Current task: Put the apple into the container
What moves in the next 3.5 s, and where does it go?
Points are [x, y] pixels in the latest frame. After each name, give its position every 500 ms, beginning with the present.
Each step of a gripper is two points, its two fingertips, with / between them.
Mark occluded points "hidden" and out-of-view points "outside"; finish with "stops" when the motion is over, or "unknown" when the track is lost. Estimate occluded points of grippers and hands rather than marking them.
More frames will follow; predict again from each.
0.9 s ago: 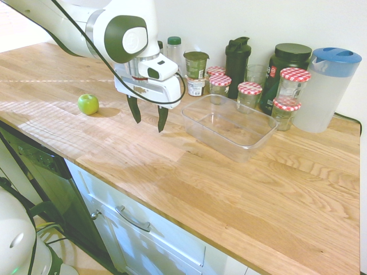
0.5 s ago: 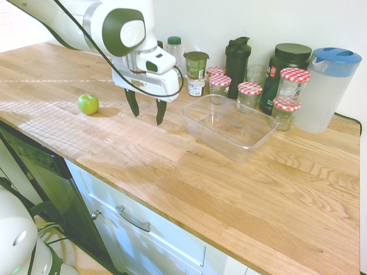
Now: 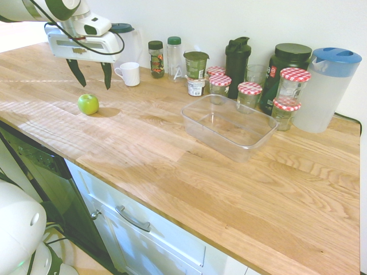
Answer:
green apple: [88, 104] [88, 104] [88, 104] [103, 90] [119, 76] [186, 82] [214, 112] [214, 127]
gripper: [109, 87]/[87, 84] [99, 95]/[76, 96] [99, 105]/[77, 106] [101, 106]/[80, 107] [125, 81]/[110, 80] [196, 85]/[178, 80] [224, 121]/[206, 113] [222, 132]/[204, 125]

